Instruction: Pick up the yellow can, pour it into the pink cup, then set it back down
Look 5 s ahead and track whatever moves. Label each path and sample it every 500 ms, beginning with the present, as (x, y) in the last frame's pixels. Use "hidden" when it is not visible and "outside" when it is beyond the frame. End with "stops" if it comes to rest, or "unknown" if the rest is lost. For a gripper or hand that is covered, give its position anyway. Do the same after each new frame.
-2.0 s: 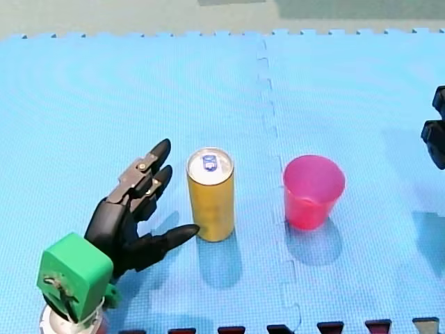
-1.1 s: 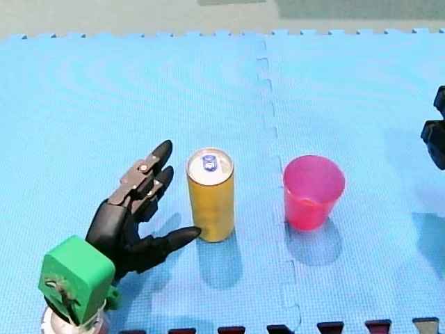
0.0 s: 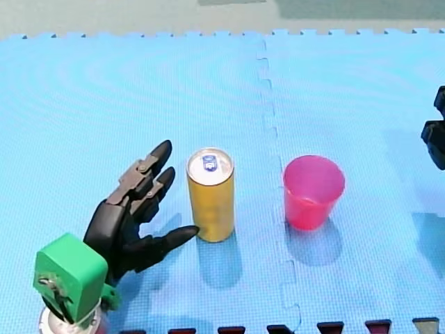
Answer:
robot's left hand: (188, 192) (202, 193) (205, 189) (202, 182) (204, 183) (207, 186) (210, 190) (212, 193) (219, 187) (225, 178) (231, 182)
robot's right hand: (437, 138) (437, 138) (437, 137) (436, 136) (438, 135) (439, 135) (440, 136) (441, 137) (444, 137) stops

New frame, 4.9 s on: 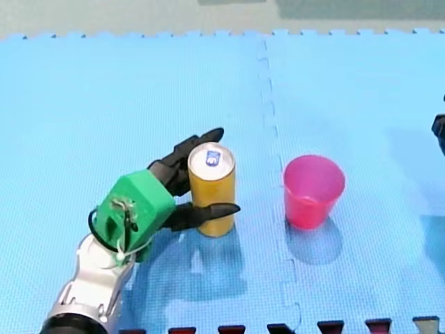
yellow can: (213, 190) (214, 186) (214, 183) (224, 156) (225, 127) (221, 111) (225, 100) (236, 89) (250, 82) (269, 99) (269, 107)
robot's left hand: (228, 179) (231, 187) (228, 188) (247, 152) (243, 121) (237, 109) (236, 101) (243, 97) (260, 91) (273, 107) (267, 107)
robot's right hand: outside outside outside (440, 140) (431, 147) (430, 148) (427, 148) (424, 146) (420, 146) stops

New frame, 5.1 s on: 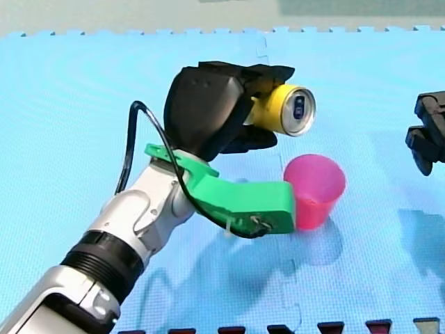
yellow can: (268, 108) (262, 107) (261, 110) (261, 112) (258, 113) (256, 110) (250, 110) (237, 112) (237, 123) (234, 128) (227, 142)
robot's left hand: (265, 107) (255, 112) (252, 114) (251, 115) (248, 116) (246, 112) (242, 111) (232, 124) (234, 128) (238, 136) (237, 156)

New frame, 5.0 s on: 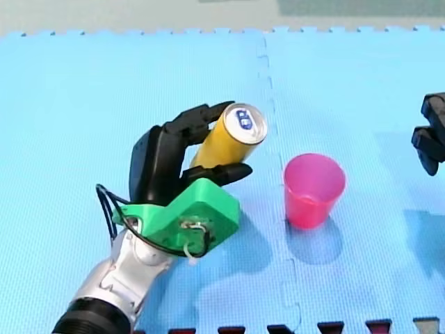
yellow can: (227, 142) (222, 173) (221, 177) (220, 183) (219, 190) (220, 193) (217, 192) (215, 192) (220, 192) stops
robot's left hand: (237, 156) (234, 176) (233, 182) (229, 179) (229, 192) (232, 194) (233, 193) (233, 193) (221, 183) (210, 181) (214, 184)
robot's right hand: (423, 148) (425, 148) (427, 148) (429, 148) (431, 147) (435, 147) (438, 146) stops

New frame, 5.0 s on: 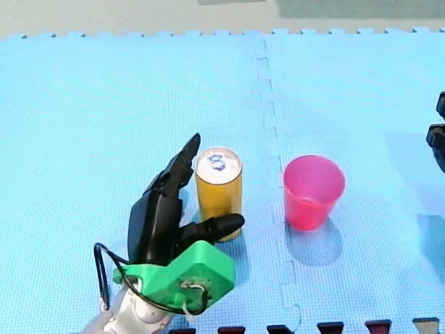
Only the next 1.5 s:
robot's left hand: (214, 184) (218, 187) (200, 181) (181, 182)

